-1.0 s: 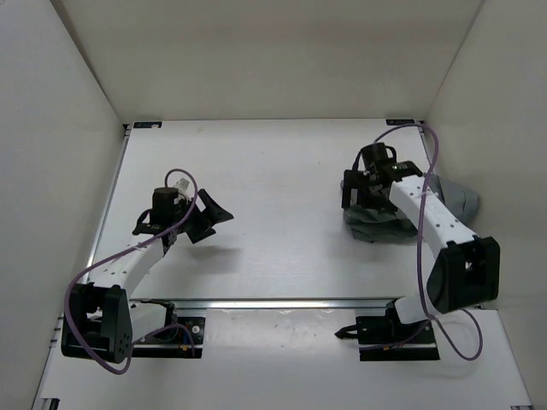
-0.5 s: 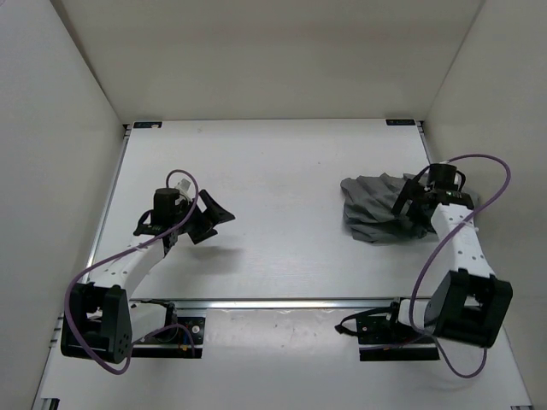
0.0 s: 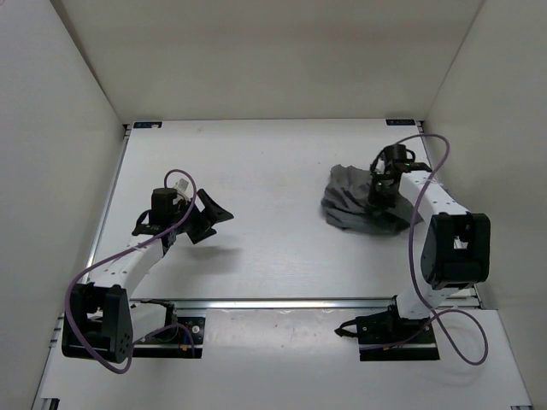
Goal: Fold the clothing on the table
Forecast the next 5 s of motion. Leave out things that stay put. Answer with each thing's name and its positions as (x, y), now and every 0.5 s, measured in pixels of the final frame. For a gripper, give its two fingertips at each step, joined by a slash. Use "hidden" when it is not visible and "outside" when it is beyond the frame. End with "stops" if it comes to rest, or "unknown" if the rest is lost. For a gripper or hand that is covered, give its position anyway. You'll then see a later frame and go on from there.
gray pleated skirt: (374, 201) (296, 194) (266, 207) (265, 208) (266, 207) (275, 197) (282, 186) (274, 170) (267, 148) (278, 194) (277, 192)
left gripper: (234, 217)/(216, 232) (226, 193)/(211, 208) (247, 223)/(228, 235) (261, 248)/(244, 254) (266, 256)/(262, 259) (245, 198)/(241, 203) (228, 160)/(225, 164) (235, 144)/(231, 148) (240, 178)/(232, 184) (244, 233)/(225, 245) (246, 239)/(238, 244)
right gripper: (370, 208)/(375, 210) (312, 182)/(317, 186) (314, 203)/(327, 207) (327, 233)/(341, 236) (322, 241)/(327, 244) (334, 186)/(338, 189) (348, 154)/(351, 158) (332, 136)/(335, 140) (331, 179)/(338, 183) (332, 232)/(346, 239) (337, 236)/(343, 240)

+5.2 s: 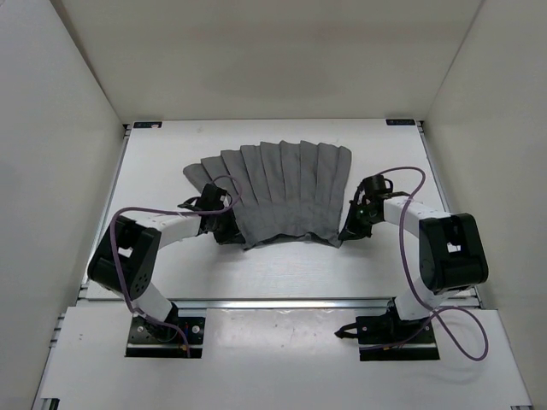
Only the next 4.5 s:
gray pleated skirt: (277, 191) (279, 195) (281, 196) (282, 193) (282, 194) (287, 194) (319, 199) (284, 202) stops
left gripper: (246, 241)/(243, 243) (237, 237)/(235, 241) (232, 200)/(227, 206) (230, 167)/(221, 179) (229, 194)/(220, 208) (233, 224)/(227, 228) (269, 229)/(265, 231) (270, 225)/(264, 230) (263, 213)/(245, 230) (226, 191)/(213, 211)
right gripper: (338, 237)/(342, 240) (346, 223)/(349, 227) (350, 188)/(358, 193) (350, 165)/(362, 172) (345, 195)/(356, 202) (351, 203)/(356, 207) (378, 188)/(382, 191) (274, 211)/(279, 213) (272, 221)/(279, 223) (272, 193)/(294, 194)

